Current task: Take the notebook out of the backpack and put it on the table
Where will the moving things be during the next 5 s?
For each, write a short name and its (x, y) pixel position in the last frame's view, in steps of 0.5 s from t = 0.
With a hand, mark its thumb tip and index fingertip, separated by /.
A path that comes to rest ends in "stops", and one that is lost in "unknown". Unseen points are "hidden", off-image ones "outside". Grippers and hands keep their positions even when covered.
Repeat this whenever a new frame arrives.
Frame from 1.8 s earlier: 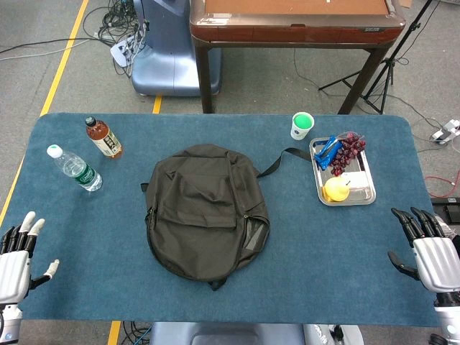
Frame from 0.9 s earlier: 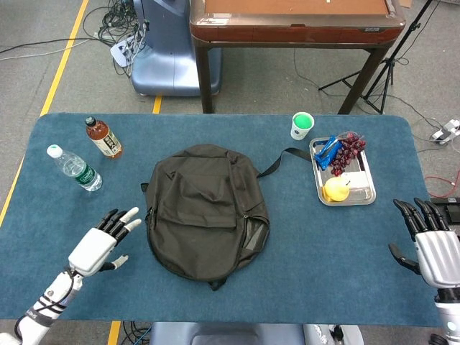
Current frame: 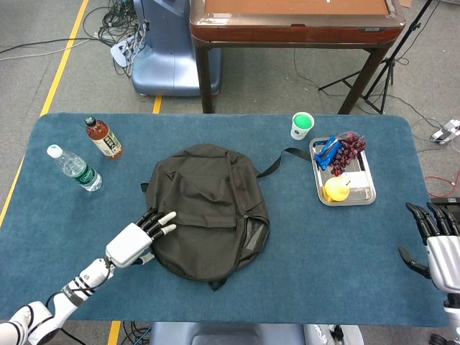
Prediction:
black backpack: (207, 213) (208, 213) (208, 212) (208, 210) (207, 211) (207, 211) (205, 210) (204, 210) (202, 209) stops
left robot hand: (155, 254)/(175, 226) (167, 248)/(182, 230) (173, 243)/(179, 237) (174, 229)/(180, 222) (180, 211)/(183, 200) (180, 188)/(179, 175) (172, 181)/(169, 167) (168, 178)/(164, 164) (165, 177)/(161, 163) (162, 176)/(158, 162) (161, 176)/(156, 162)
right robot hand: (400, 248)/(407, 203) (408, 250)/(416, 206) (412, 251)/(421, 206) (407, 251)/(415, 207) (386, 254)/(387, 211) (339, 265)/(325, 225) (297, 270)/(278, 236) (267, 267)/(244, 240) (249, 254)/(227, 232) (235, 244)/(216, 226) (225, 239)/(205, 224)

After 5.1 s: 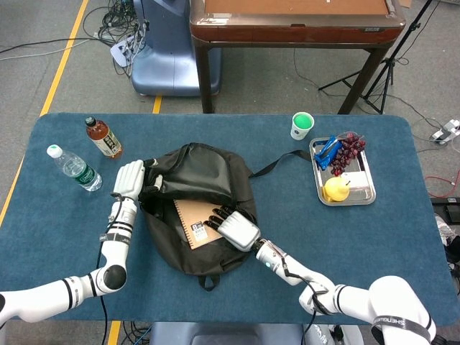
black backpack: (198, 208) (195, 207) (194, 207) (193, 207) (191, 206) stops
tan spiral notebook: (200, 216) (196, 215) (195, 214) (194, 213) (195, 212) (199, 211) (199, 213) (226, 208) (274, 188) (259, 193) (259, 203)
left robot hand: (160, 176)/(156, 162) (155, 174)/(150, 160) (155, 175)/(149, 162) (153, 174)/(147, 161) (151, 174)/(145, 161) (149, 174)/(144, 161) (147, 176)/(142, 162) (149, 179)/(144, 165) (151, 184)/(147, 170) (147, 185)/(142, 171) (146, 183)/(145, 175)
right robot hand: (224, 238)/(204, 223) (217, 233)/(199, 220) (216, 231)/(201, 221) (213, 230)/(200, 220) (211, 228)/(200, 219) (211, 226)/(202, 217) (215, 224)/(208, 215) (247, 211)/(242, 201) (287, 191)/(283, 182) (269, 195)/(263, 186) (277, 208)/(261, 183)

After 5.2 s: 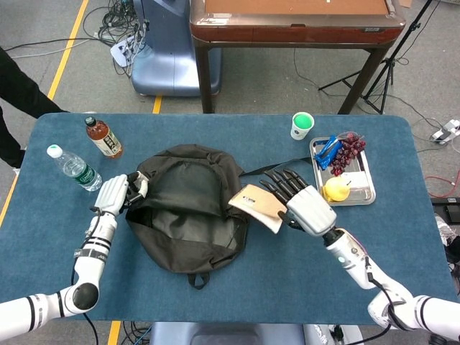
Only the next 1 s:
tan spiral notebook: (259, 208) (256, 224) (257, 224)
left robot hand: (145, 182)/(147, 176) (127, 187)/(127, 172) (87, 207)/(85, 185)
right robot hand: (280, 213)/(260, 181) (316, 207)/(303, 176) (354, 220)/(346, 199)

